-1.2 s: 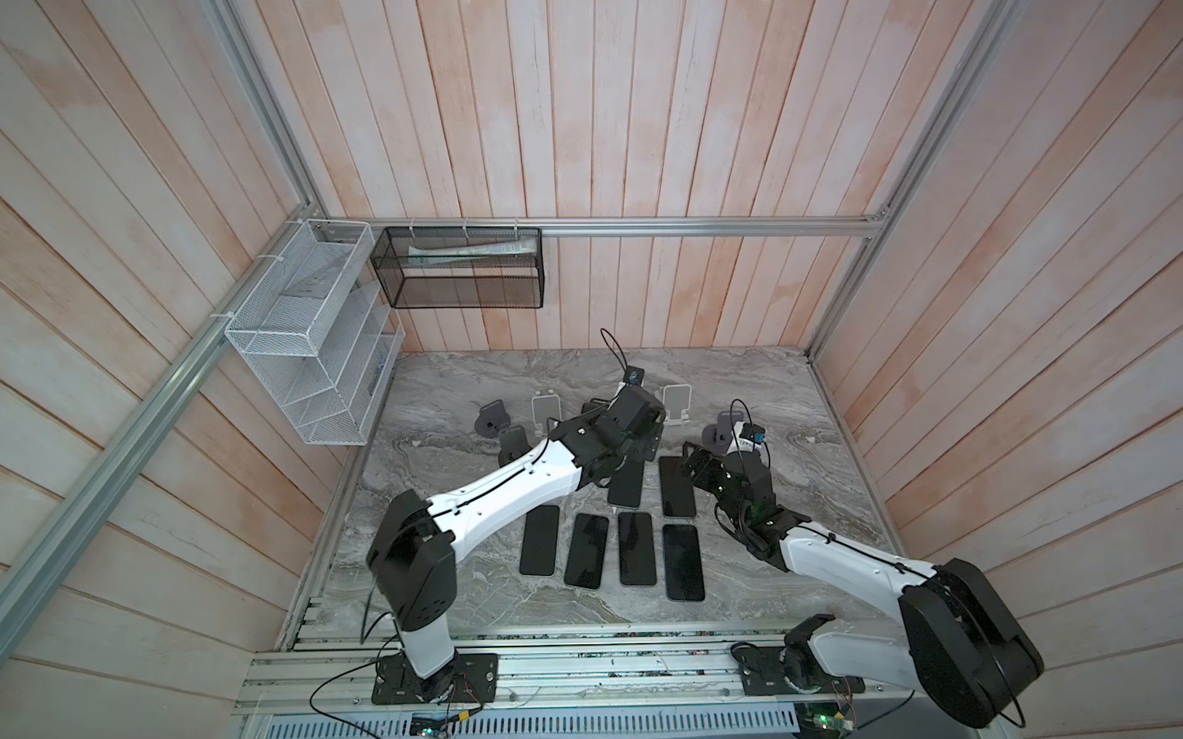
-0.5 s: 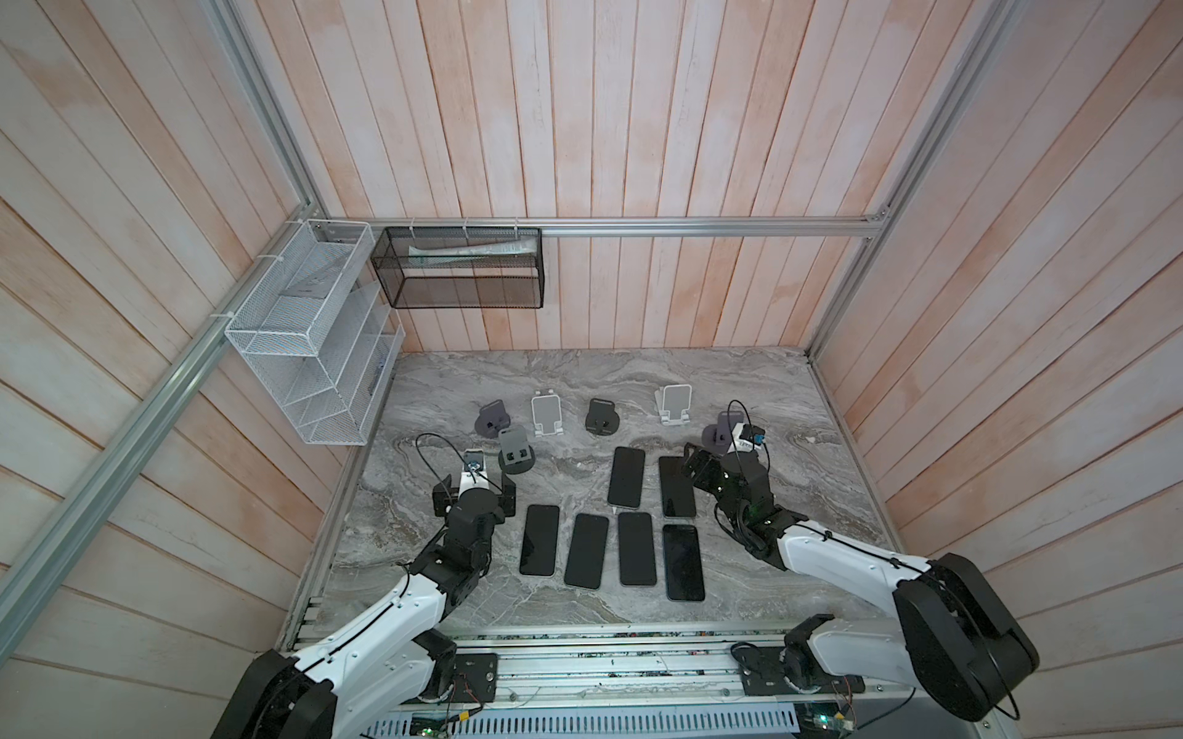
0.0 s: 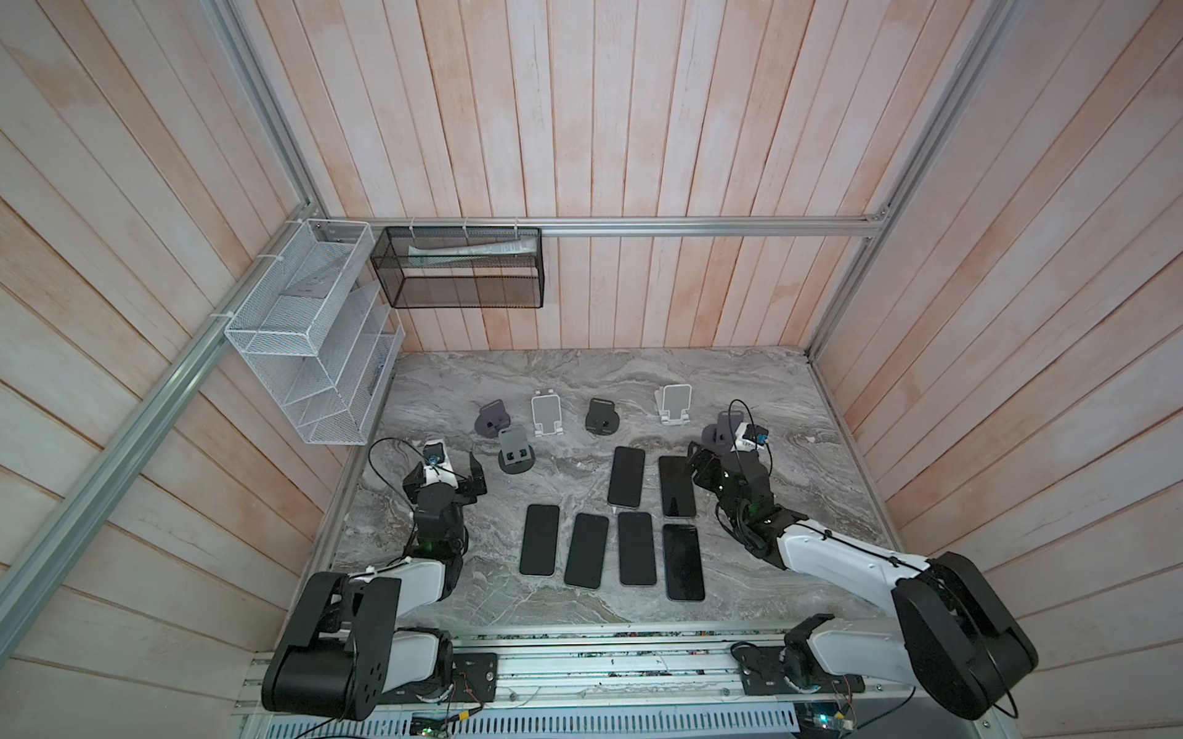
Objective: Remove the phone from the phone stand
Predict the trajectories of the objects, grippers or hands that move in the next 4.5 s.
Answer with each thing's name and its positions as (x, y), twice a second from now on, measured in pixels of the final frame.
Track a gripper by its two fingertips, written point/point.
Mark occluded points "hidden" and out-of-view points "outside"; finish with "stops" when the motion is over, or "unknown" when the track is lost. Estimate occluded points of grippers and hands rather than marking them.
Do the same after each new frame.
right gripper: (691, 443)/(734, 442) (710, 449)/(760, 453) (753, 448)/(807, 458) (787, 456)/(842, 469) (775, 457)/(830, 467) (763, 458)/(819, 465) (758, 455)/(813, 461) (762, 447)/(816, 455) stops

